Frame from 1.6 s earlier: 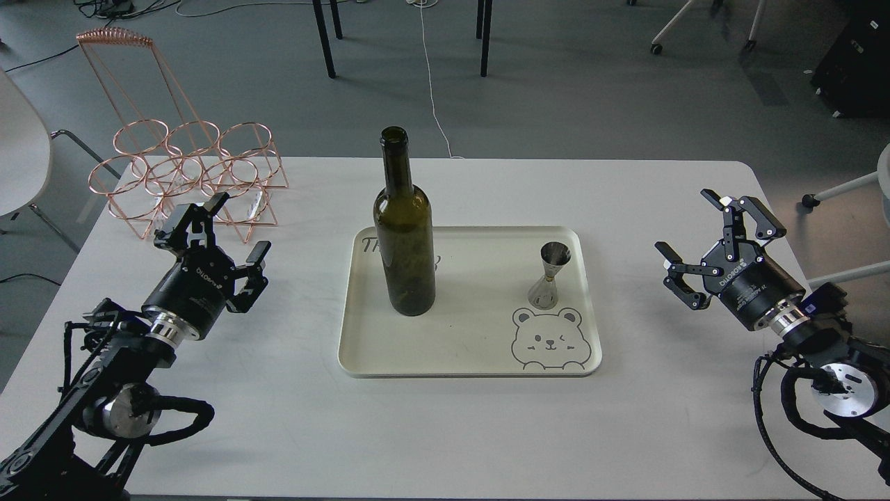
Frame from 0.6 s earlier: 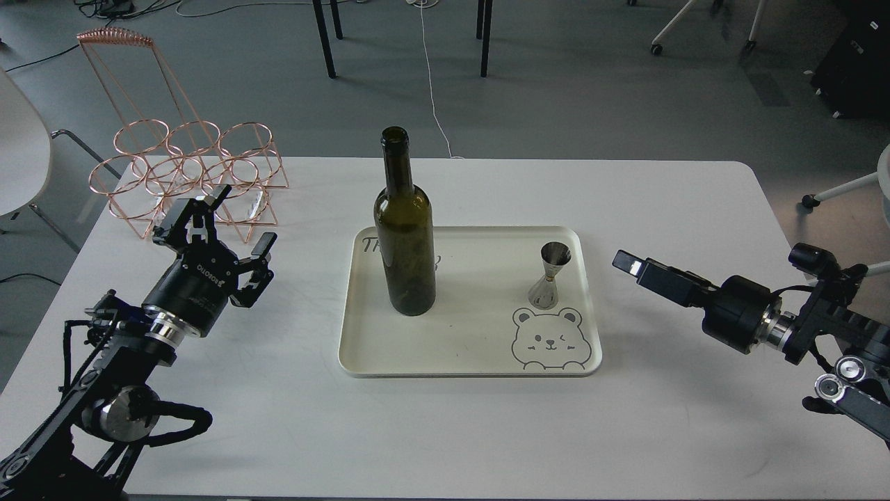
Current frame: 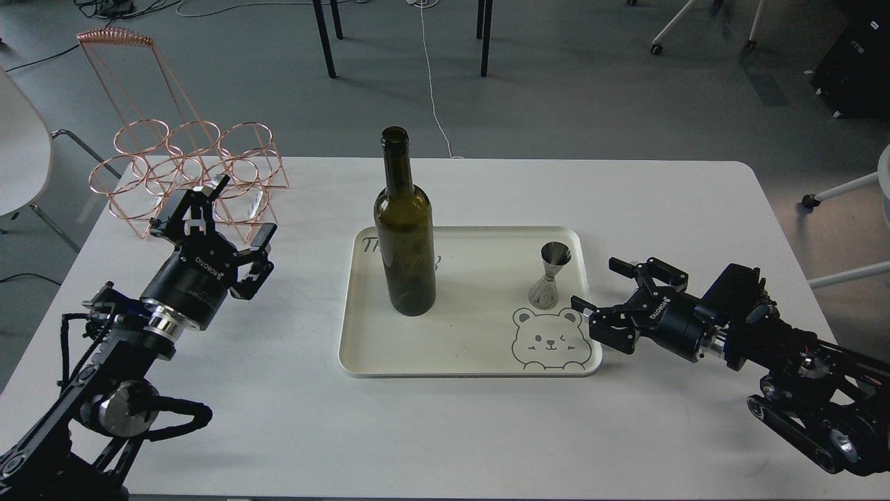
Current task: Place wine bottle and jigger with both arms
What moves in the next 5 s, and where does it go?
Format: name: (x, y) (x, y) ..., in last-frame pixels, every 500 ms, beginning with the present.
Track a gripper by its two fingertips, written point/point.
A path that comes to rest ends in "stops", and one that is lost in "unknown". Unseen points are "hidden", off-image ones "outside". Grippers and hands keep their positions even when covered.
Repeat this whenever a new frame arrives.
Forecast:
steel jigger: (549, 276) (549, 276) (549, 276) (555, 270) (596, 253) (689, 251) (703, 264) (701, 272) stops
robot's left gripper: (224, 177)/(270, 221) (225, 172)/(271, 216) (226, 169)/(272, 214) (226, 170)/(272, 214) (227, 165)/(273, 210) (231, 164)/(279, 209) stops
robot's right gripper: (575, 303)/(610, 268) (547, 282)/(571, 258) (532, 278)/(550, 262) (539, 265)/(545, 260) (570, 224)/(577, 219) (673, 236)/(681, 232) (686, 248)/(695, 245) (684, 256)/(695, 252) (673, 266)/(708, 254) (695, 293)/(740, 274) (717, 223)/(733, 244)

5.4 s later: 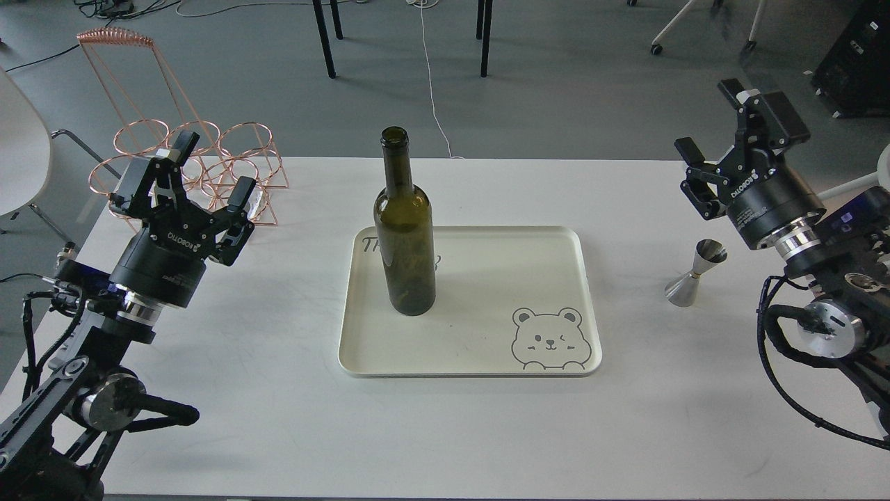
dark green wine bottle: (405, 235) (405, 235) (405, 235) (405, 235) (405, 235) (409, 237) (402, 210) (268, 101) (199, 86) (196, 92) (201, 100)
robot's left gripper: (191, 134)/(247, 176) (266, 156)/(271, 181) (357, 183)/(317, 145) (399, 186)/(361, 144) (440, 181)/(409, 146) (440, 170)/(427, 155) (433, 125)/(426, 116) outside outside outside outside
robot's right gripper: (718, 83)/(674, 137) (643, 146)/(601, 193) (646, 153)/(605, 199) (648, 151)/(606, 197) (648, 155)/(607, 201) (647, 162)/(606, 208) (646, 163)/(605, 209) (645, 168)/(605, 213) (642, 173)/(603, 218) stops

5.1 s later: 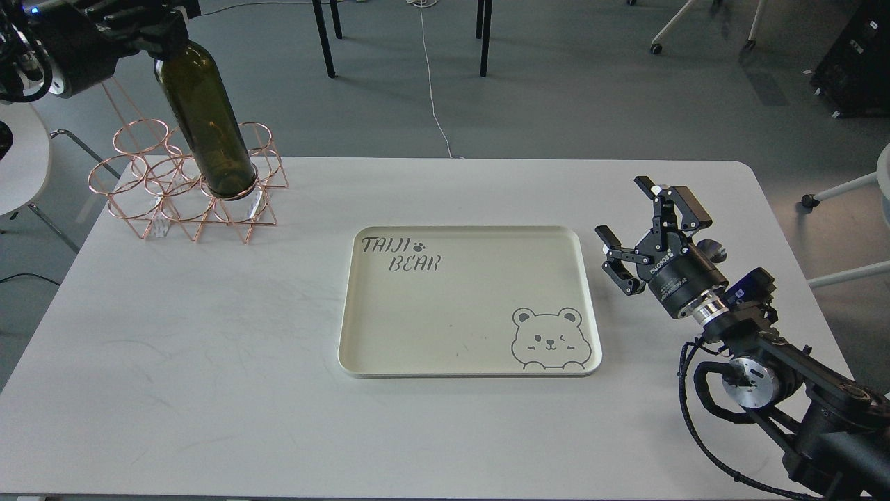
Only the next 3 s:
dark green wine bottle: (202, 102) (212, 124) (220, 144) (225, 157) stops
robot's left gripper: outside (217, 29)/(205, 24) (223, 67)/(212, 63) (238, 76)/(204, 65) (235, 71)/(185, 57) (190, 104)/(142, 99) (192, 137)/(179, 161)

